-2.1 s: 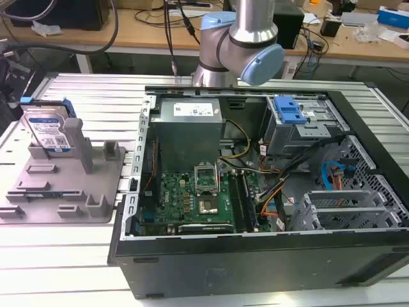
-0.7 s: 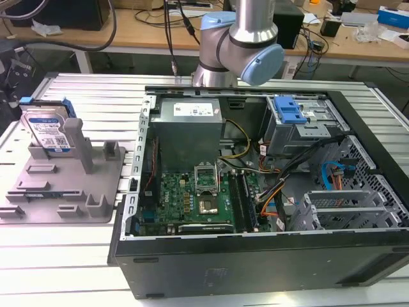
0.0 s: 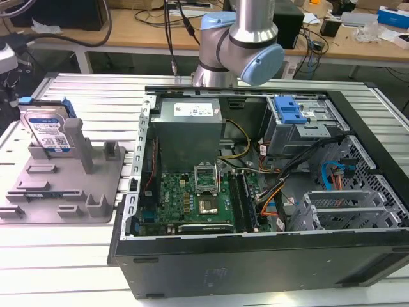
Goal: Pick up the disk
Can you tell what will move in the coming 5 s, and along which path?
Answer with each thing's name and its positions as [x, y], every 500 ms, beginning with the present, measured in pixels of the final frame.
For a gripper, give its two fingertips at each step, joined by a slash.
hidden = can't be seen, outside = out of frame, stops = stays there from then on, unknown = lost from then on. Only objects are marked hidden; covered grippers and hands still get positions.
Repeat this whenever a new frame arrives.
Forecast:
robot gripper: [17, 118]/[4, 125] [23, 116]/[3, 127] [27, 115]/[2, 128] [28, 113]/[2, 128] [28, 112]/[1, 129] [29, 110]/[0, 129] [29, 110]/[0, 130] [27, 110]/[0, 130] [25, 110]/[0, 130] stops

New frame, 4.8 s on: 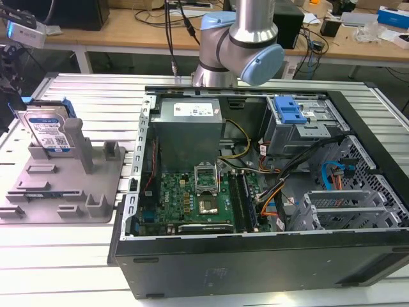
robot gripper: [24, 109]/[5, 130] [25, 107]/[8, 127] [27, 103]/[12, 123] [30, 98]/[17, 116] [29, 95]/[15, 108] [28, 94]/[14, 107] [28, 94]/[14, 106] [28, 95]/[14, 107] [30, 96]/[16, 109] [31, 98]/[18, 111] [32, 100]/[20, 113]

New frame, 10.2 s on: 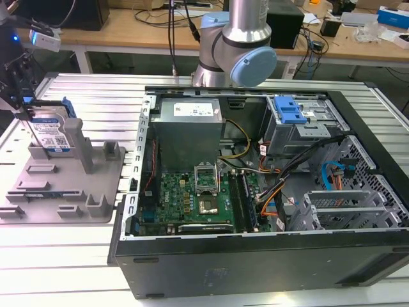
hard disk in blue caddy: [50, 129] [50, 129] [49, 128] [48, 125] [47, 123] [43, 114] [37, 103] [32, 91] [26, 79] [19, 67] [13, 54]
robot gripper: [35, 107]/[27, 120] [34, 109]/[28, 119] [33, 110]/[28, 118] [31, 108]/[27, 116] [30, 105]/[25, 114] [24, 95]/[20, 104] [18, 83]/[13, 91] [10, 69]/[6, 78] outside outside outside

